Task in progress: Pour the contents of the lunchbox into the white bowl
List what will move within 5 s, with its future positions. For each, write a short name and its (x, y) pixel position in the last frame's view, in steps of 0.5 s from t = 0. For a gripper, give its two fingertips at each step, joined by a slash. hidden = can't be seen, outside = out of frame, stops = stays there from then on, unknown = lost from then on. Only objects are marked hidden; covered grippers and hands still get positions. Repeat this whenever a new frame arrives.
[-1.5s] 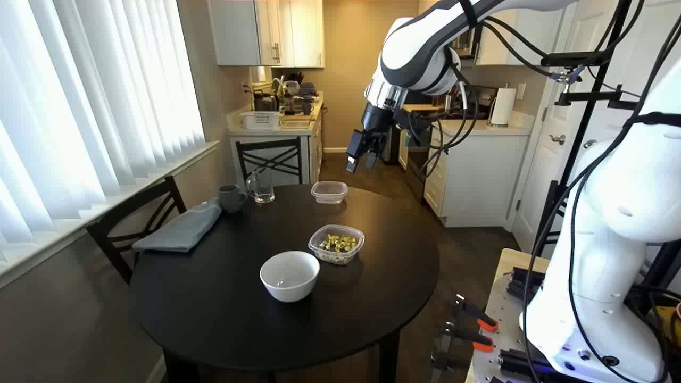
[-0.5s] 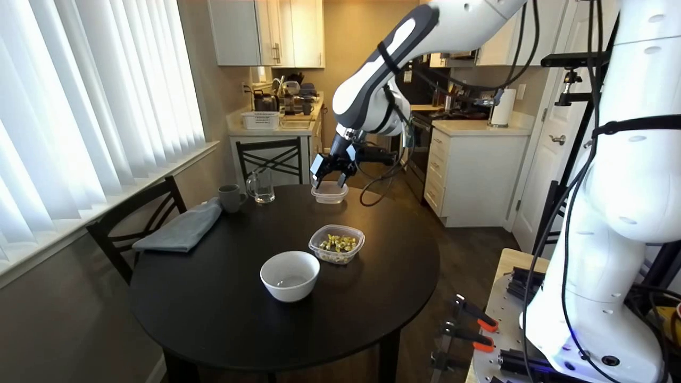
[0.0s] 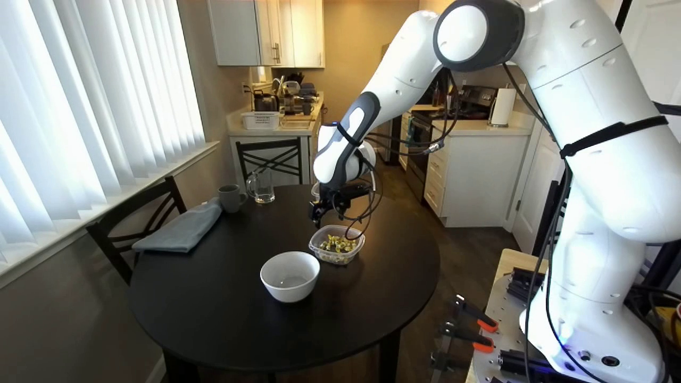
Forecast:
clear plastic lunchbox: (336, 244) (336, 244) (336, 244) (336, 244) (336, 244) (336, 244) (336, 244) (336, 244) (336, 244) (331, 239) (328, 232)
gripper: (340, 219)/(319, 226) (339, 218)/(318, 225) (343, 217)/(323, 227) (359, 221)/(344, 236) (365, 229)/(358, 250) (353, 233)/(347, 253) (345, 244)/(343, 263) (337, 245)/(335, 263) (335, 256)/(334, 265) (331, 253)/(331, 255) (333, 230)/(332, 231)

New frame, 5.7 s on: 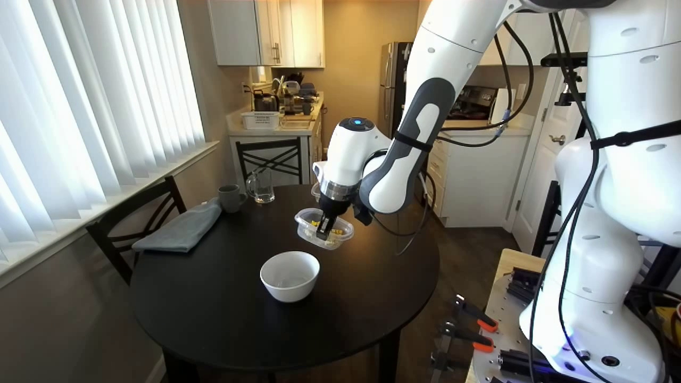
clear plastic lunchbox: (323, 229) (299, 252) (276, 265) (268, 252) (278, 250) (285, 253) (289, 251) (288, 242) stops
pile of yellow wrapped candies: (326, 232) (300, 258) (275, 273) (268, 261) (278, 263) (284, 269) (287, 268) (286, 261) (283, 269) stops
gripper: (323, 238)/(323, 239) (311, 274)/(311, 276) (284, 272)/(284, 274) (276, 251)/(276, 252) (284, 246)/(283, 246) (291, 245)/(291, 244) (296, 239)/(296, 238) (296, 225)/(295, 224) (291, 228)/(290, 227) (289, 227)/(288, 226) (288, 223)/(288, 221)

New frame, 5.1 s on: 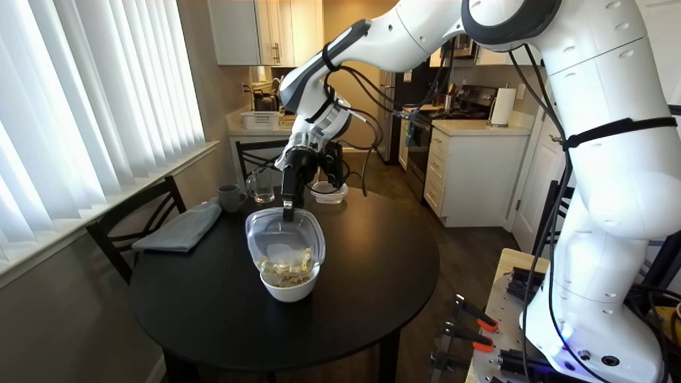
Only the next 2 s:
clear plastic lunchbox: (285, 244) (290, 236) stops
single yellow wrapped candy: (308, 255) (316, 261) (354, 273) (405, 281) (404, 281)
gripper: (289, 222)/(288, 221) (293, 213)/(292, 211) stops

